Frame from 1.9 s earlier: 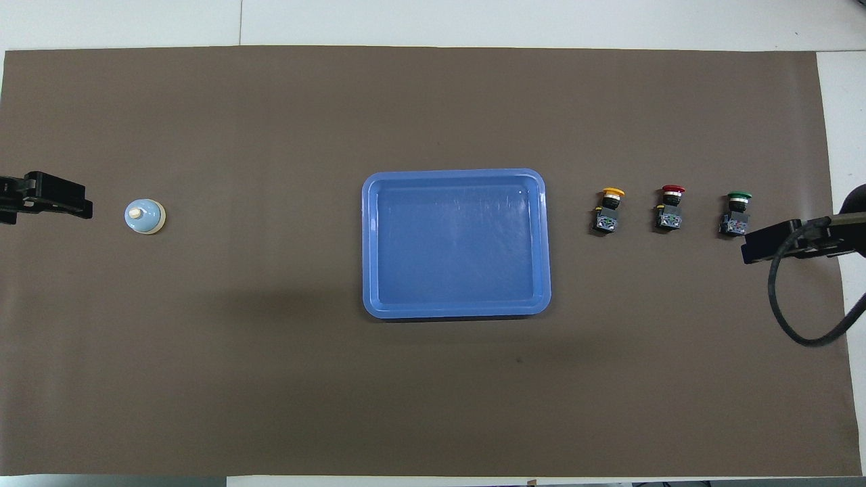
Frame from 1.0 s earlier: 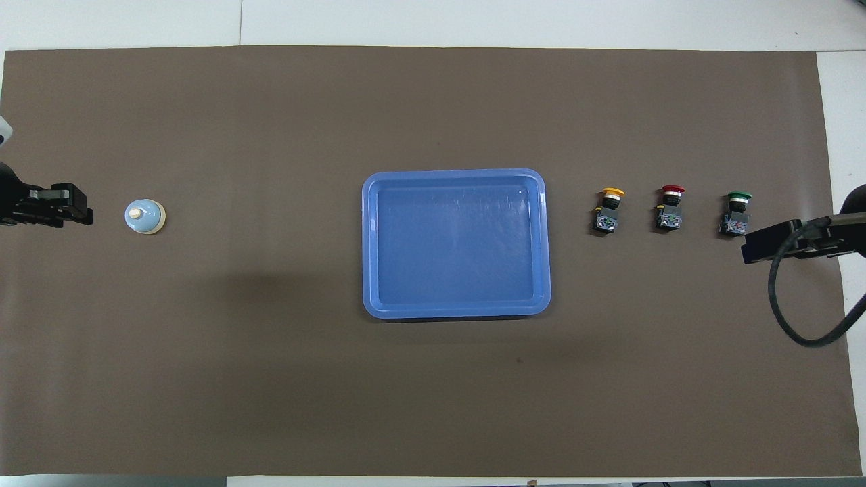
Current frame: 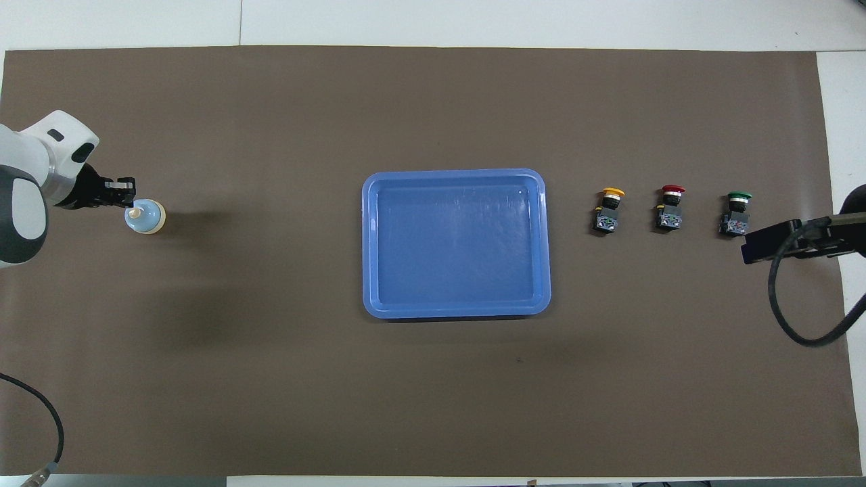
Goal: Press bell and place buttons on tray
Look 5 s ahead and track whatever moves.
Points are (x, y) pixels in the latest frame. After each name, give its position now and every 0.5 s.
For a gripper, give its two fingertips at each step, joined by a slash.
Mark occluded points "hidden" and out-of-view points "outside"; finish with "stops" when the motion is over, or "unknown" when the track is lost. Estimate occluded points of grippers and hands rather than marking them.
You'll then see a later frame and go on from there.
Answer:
yellow push button: (609, 211) (609, 211) (609, 211) (609, 211) (609, 211) (609, 211) (609, 211) (609, 211) (609, 211) (578, 194) (529, 196)
left gripper: (133, 203)/(133, 207) (136, 208)/(136, 212) (125, 204)/(125, 210) (111, 220)/(111, 225) (107, 236)/(106, 242) (106, 247)/(105, 254) (116, 250)/(114, 257) (118, 248)/(116, 255) (115, 242)/(114, 249) (111, 241)/(109, 248) (108, 241)/(107, 248)
right gripper: (744, 249)/(747, 258) (744, 249)/(747, 258) (744, 249)/(747, 258) (742, 249)/(744, 258) (688, 244)/(692, 254) (629, 231)/(641, 238) (595, 218)/(619, 222) (592, 217)/(623, 221) (598, 218)/(619, 221) (566, 204)/(587, 207) (517, 208)/(539, 211)

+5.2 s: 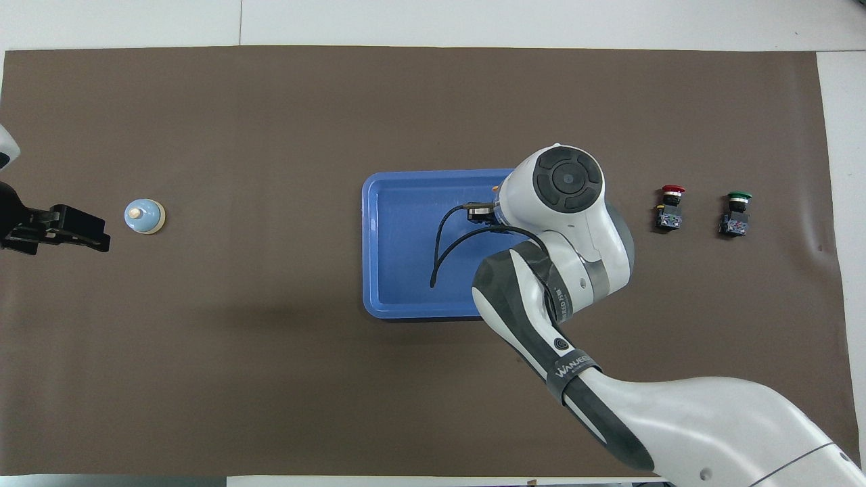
yellow push button: (499, 208) (499, 221) (499, 226) (499, 226) (499, 226) (499, 226) (499, 226) (499, 226) hidden hidden hidden
red push button: (670, 208) (670, 208) hidden (670, 208) (670, 208) (670, 208) (666, 204) (604, 193) hidden hidden hidden
right gripper: (487, 221)/(509, 223) (488, 231)/(509, 233) (511, 208)/(540, 212) (602, 183)/(633, 186) (654, 189)/(685, 193) (655, 210)/(682, 214) (655, 212)/(676, 216) (593, 204)/(614, 207) (493, 215)/(514, 218) (447, 232)/(469, 235) (444, 234)/(469, 237)

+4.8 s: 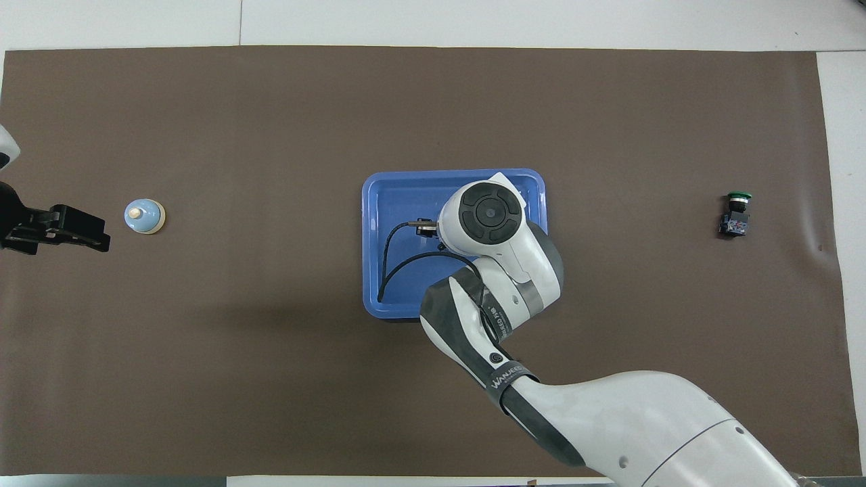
green push button: (736, 215) (736, 215) (736, 215) hidden (736, 215) (736, 215) (721, 207) (680, 183) hidden hidden hidden
right gripper: (445, 234)/(467, 237) (443, 233)/(472, 237) (448, 226)/(479, 231) (627, 163)/(661, 166) (718, 178)/(750, 181) (718, 213)/(749, 218) (708, 213)/(732, 216) (666, 195)/(690, 198) (533, 215)/(556, 218) (420, 241)/(442, 246) (398, 248)/(419, 253)

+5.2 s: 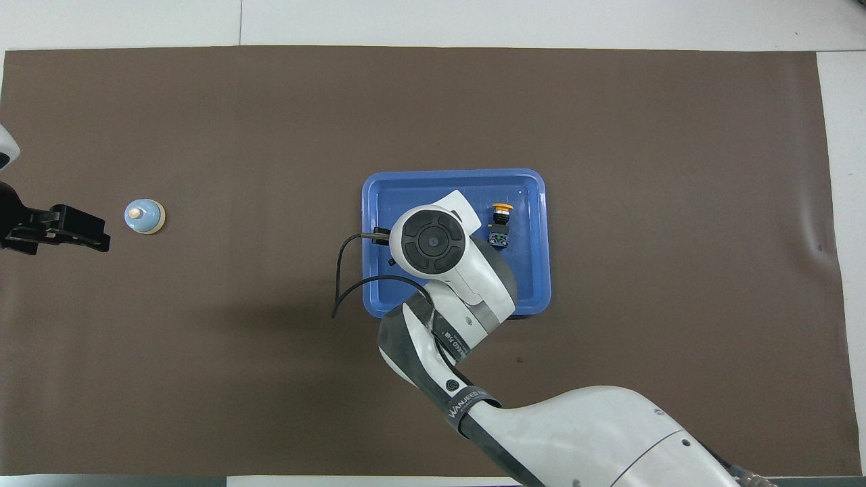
left gripper: (108, 241)/(107, 248) (108, 241)/(107, 248) (108, 235)/(107, 242) (104, 217)/(104, 224) (114, 214)/(114, 221) (133, 212)/(133, 217) (133, 212)/(132, 217) (123, 215)/(122, 221) (117, 234)/(116, 240) (113, 242)/(112, 249) (116, 232)/(115, 238)
right gripper: (396, 249)/(417, 254) (399, 245)/(430, 252) (510, 192)/(537, 198) (656, 184)/(675, 188) (700, 207)/(709, 214) (734, 227)/(737, 237) stops

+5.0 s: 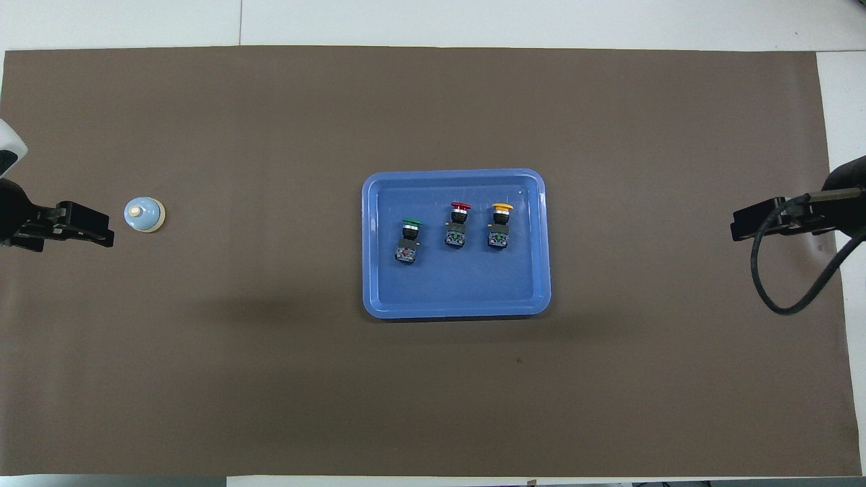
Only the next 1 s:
left gripper: (112, 237)/(111, 243) (117, 224)/(116, 230) (114, 219)/(114, 226)

